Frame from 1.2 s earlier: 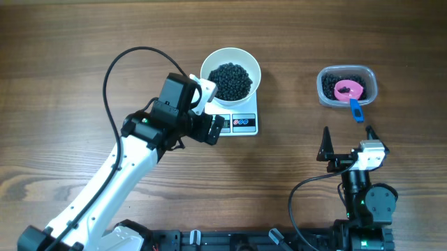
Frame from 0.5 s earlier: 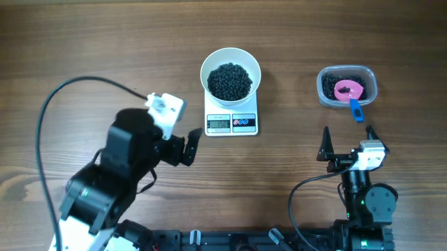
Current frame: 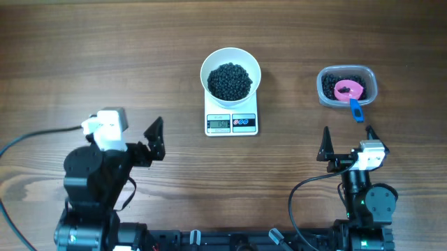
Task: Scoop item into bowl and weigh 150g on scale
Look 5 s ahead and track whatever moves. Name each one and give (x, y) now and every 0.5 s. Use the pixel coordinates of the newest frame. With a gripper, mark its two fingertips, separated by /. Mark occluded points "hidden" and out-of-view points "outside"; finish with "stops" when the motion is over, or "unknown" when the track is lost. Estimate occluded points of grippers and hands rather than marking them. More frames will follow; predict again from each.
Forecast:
robot's left gripper: (122, 118)/(161, 119) (108, 132)/(147, 131) (107, 135)/(146, 134) (112, 133)/(150, 134) (119, 128)/(156, 131) (120, 127)/(157, 131) (123, 128)/(159, 131) (121, 133)/(156, 132) (118, 133)/(155, 133) stops

